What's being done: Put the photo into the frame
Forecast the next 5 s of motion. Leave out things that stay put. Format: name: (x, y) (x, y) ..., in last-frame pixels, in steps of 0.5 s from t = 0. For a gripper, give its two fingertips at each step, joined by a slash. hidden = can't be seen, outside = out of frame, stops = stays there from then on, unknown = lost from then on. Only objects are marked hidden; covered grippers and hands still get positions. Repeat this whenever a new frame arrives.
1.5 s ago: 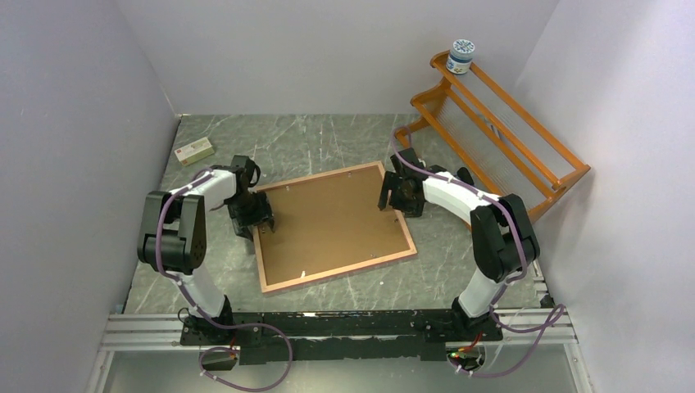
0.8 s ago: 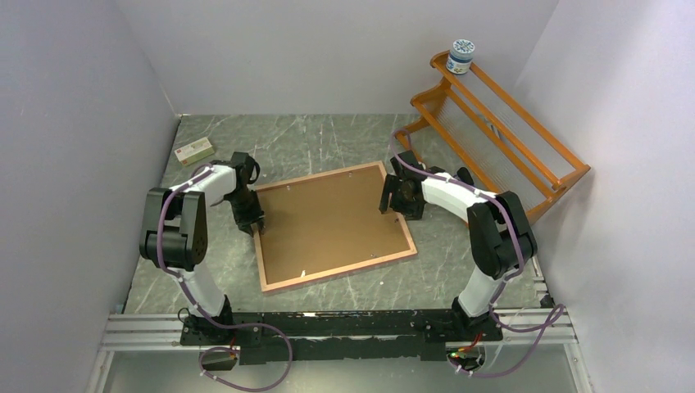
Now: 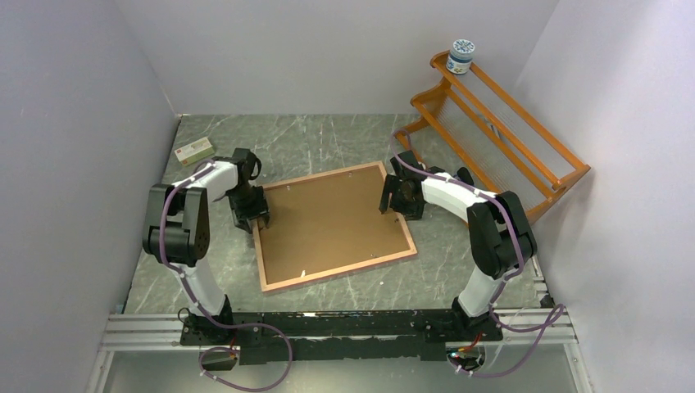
robot's left gripper: (252, 232)/(267, 226) (256, 230)/(264, 228) (253, 230)/(265, 227) (245, 193)/(269, 186) (272, 173)/(293, 166) (272, 184)/(292, 176) (266, 206)/(287, 196) (270, 230)/(288, 217) (276, 243)/(293, 228) (274, 244)/(289, 232) (274, 244)/(288, 233)
robot's right gripper: (384, 212)/(406, 217) (383, 212)/(405, 217) (383, 211)/(406, 217) (383, 198)/(406, 205) (363, 255)/(383, 254) (374, 265)/(398, 266) (386, 221)/(408, 228) (381, 187)/(401, 196) (380, 174)/(403, 181) (382, 223)/(406, 225) (381, 242)/(398, 240)

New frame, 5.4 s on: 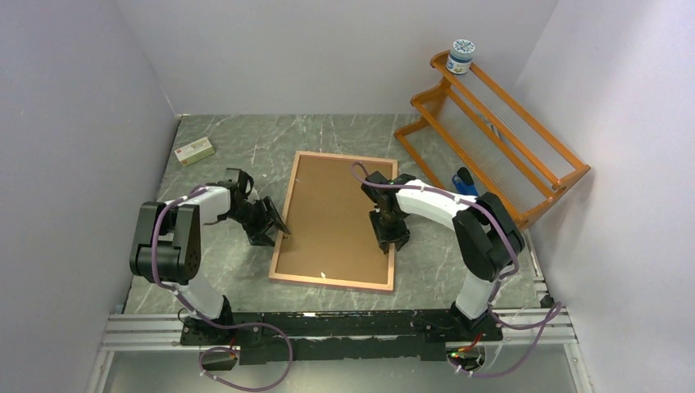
pink wooden picture frame: (340, 217) (340, 217) (340, 217) (340, 217) (340, 217) (344, 216) (350, 214) (352, 214) stops
robot's left gripper: (275, 244)/(289, 233) (275, 244)/(289, 233) (275, 244)/(289, 233) (275, 244)/(289, 232) (274, 227)/(288, 216) (292, 229)/(297, 224) (266, 228)/(274, 219) (260, 243)/(268, 234) (263, 245)/(271, 235) (270, 248)/(282, 231) (283, 248)/(293, 231)
robot's right gripper: (386, 251)/(397, 249) (389, 250)/(398, 248) (388, 251)/(396, 249) (383, 249)/(399, 245) (362, 220)/(384, 220) (327, 195)/(346, 196) (291, 214)/(312, 211) (297, 219)/(307, 216) (297, 222)/(310, 218) (298, 221)/(303, 220) (294, 210)/(300, 210)

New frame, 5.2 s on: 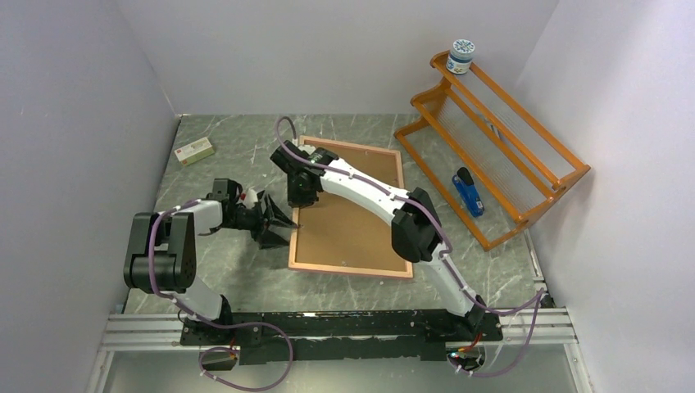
pink wooden picture frame: (351, 204) (349, 202) (332, 188) (279, 158) (252, 151) (265, 146) (276, 151) (286, 156) (297, 164) (309, 175) (317, 188)
robot's left gripper: (289, 242)/(297, 226) (299, 231)/(302, 228) (283, 207)/(287, 204) (240, 164)/(246, 161) (230, 144)/(238, 144) (258, 146)/(265, 148) (275, 155)/(282, 157) (288, 163)/(295, 165) (304, 178)/(319, 184) (312, 176)/(338, 183) (270, 185)/(295, 178)
robot's right gripper: (294, 206)/(299, 206) (293, 203)/(298, 203) (313, 148)/(334, 155) (343, 134)/(361, 142) (345, 142)/(364, 149) (331, 128)/(353, 141) (311, 108)/(327, 126) (301, 114)/(318, 131) (321, 132)/(327, 138) (352, 157)/(356, 161) (362, 173)/(365, 177)

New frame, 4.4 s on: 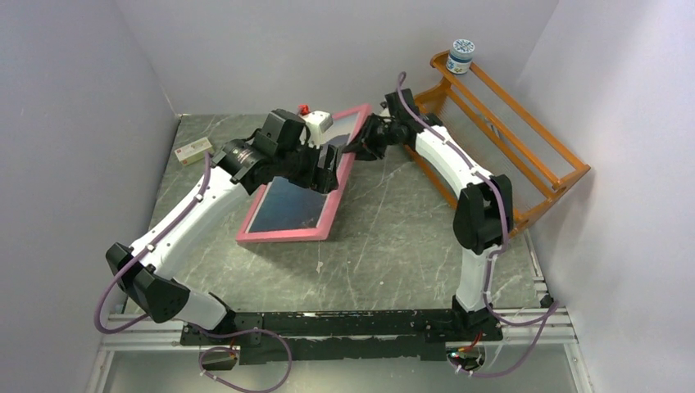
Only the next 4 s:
pink wooden picture frame: (307, 173) (315, 186) (321, 196) (320, 198) stops
robot's left gripper: (313, 177)/(338, 185) (283, 179)/(309, 176) (246, 194)/(267, 182) (249, 194)/(268, 181) (250, 201)/(269, 187) (221, 183)/(244, 168) (198, 182)/(228, 169) (176, 201)/(210, 185) (167, 223)/(203, 206)
robot's right gripper: (345, 152)/(349, 156) (363, 173)/(366, 177) (360, 176)/(370, 186) (363, 182)/(379, 194) (355, 168)/(372, 178) (387, 145)/(408, 154) (428, 165)/(457, 179) (450, 181)/(484, 196) (462, 184)/(498, 200)

